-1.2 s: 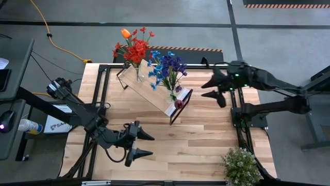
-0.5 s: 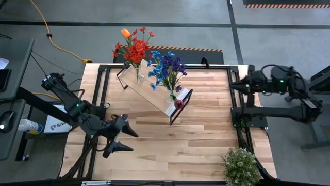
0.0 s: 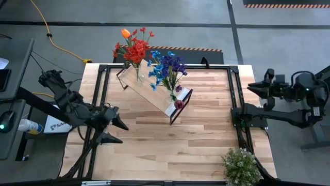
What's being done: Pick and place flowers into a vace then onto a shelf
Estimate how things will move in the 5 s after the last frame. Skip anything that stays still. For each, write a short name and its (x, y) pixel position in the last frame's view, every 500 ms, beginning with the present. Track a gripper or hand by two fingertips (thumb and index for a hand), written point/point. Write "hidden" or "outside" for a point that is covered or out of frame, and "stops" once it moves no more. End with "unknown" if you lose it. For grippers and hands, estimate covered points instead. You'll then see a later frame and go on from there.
robot's left gripper: (130, 130)/(124, 144) (118, 127)/(111, 141) (117, 127)/(110, 139) (120, 126)/(114, 138) (125, 131)/(115, 142) (127, 123)/(117, 133) (124, 121)/(115, 132) (122, 125)/(112, 135) stops
robot's right gripper: (245, 86)/(245, 84) (259, 90)/(259, 88) (262, 90)/(262, 88) (244, 93)/(244, 91) (244, 96)/(244, 94) (255, 93)/(254, 92) (245, 94)/(245, 92) (227, 97)/(227, 95) (219, 99)/(219, 98) (213, 101)/(213, 100) (211, 104)/(210, 102)

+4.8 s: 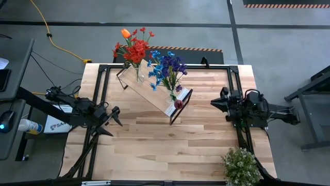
human hand: outside outside outside outside outside outside outside outside (1, 120)/(7, 123) (1, 116)/(9, 116) (3, 116)/(11, 116)
robot's left gripper: (122, 126)/(112, 137) (126, 123)/(119, 134) (128, 119)/(122, 130) (129, 116)/(125, 128) stops

